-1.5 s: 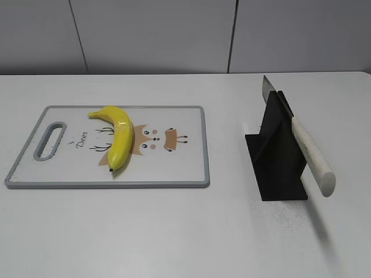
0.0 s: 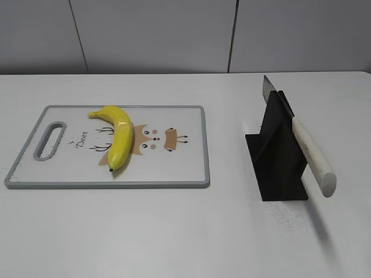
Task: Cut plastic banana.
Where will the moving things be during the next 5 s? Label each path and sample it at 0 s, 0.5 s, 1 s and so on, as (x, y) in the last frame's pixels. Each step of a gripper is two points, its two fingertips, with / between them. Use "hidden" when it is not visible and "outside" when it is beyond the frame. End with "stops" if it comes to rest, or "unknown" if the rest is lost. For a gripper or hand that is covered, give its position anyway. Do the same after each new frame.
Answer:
white-handled knife: (297, 131) (297, 131) (297, 131) (298, 131) (305, 123) (314, 91) (314, 54) (279, 23) (200, 38) (163, 71) (148, 73)
robot's left gripper: outside outside outside outside outside outside outside outside outside (21, 20)/(25, 50) (76, 68)/(74, 93)
robot's right gripper: outside (318, 147)/(355, 141) (301, 166)/(329, 162) (306, 166)/(318, 165) (313, 154)/(325, 153) (328, 129)/(341, 128) (328, 58)/(341, 57) (311, 39)/(321, 34) (236, 45)/(238, 38) (215, 79)/(215, 73) (198, 76)/(198, 70)

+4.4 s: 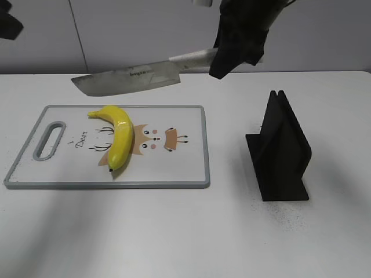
white-handled knife: (166, 71) (149, 72) (149, 78) (144, 78) (140, 73) (141, 84) (145, 116) (145, 111) (141, 87) (147, 96) (165, 60)
robot's left gripper: (1, 12)/(11, 42) (73, 63)/(71, 89) (79, 70)/(79, 94) (79, 71)/(79, 95) (82, 83)/(82, 88) (82, 89)/(82, 90) (96, 128)/(96, 129) (97, 126)/(97, 127) (86, 93)/(86, 94) (94, 65)/(99, 93) (54, 22)/(76, 44)
robot's right gripper: (219, 73)/(219, 66) (199, 78)/(199, 71) (196, 82)/(196, 75) (193, 82)/(193, 75) (189, 79)/(190, 73) (190, 83)/(190, 77) (190, 124)/(190, 119) (190, 124)/(190, 118) (191, 97)/(191, 91) (199, 103)/(198, 97) (214, 79)/(215, 73)

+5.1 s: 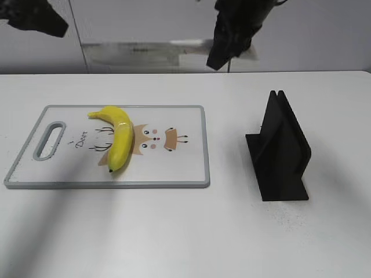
white-handled knife: (169, 53) (209, 22) (247, 13) (277, 46) (307, 80) (325, 103) (320, 104) (315, 109) (310, 117) (305, 124) (302, 129)
robot's left gripper: (38, 20)/(64, 40) outside outside outside outside stops
robot's right gripper: (216, 67)/(218, 61) (237, 22)/(244, 18) (269, 32)/(279, 31) (316, 95)/(329, 94) (339, 127)/(352, 127) (337, 125)/(350, 125) (323, 135)/(336, 135) (326, 129)/(339, 129) (315, 139)/(328, 139) (309, 155)/(320, 155) (295, 157)/(333, 158)

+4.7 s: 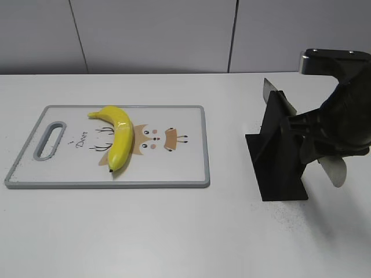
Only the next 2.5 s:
white-handled knife: (303, 127) (301, 130) (299, 133) stops
robot's right gripper: (308, 156)/(320, 156) (296, 151)/(342, 151) (361, 165)/outside outside outside outside

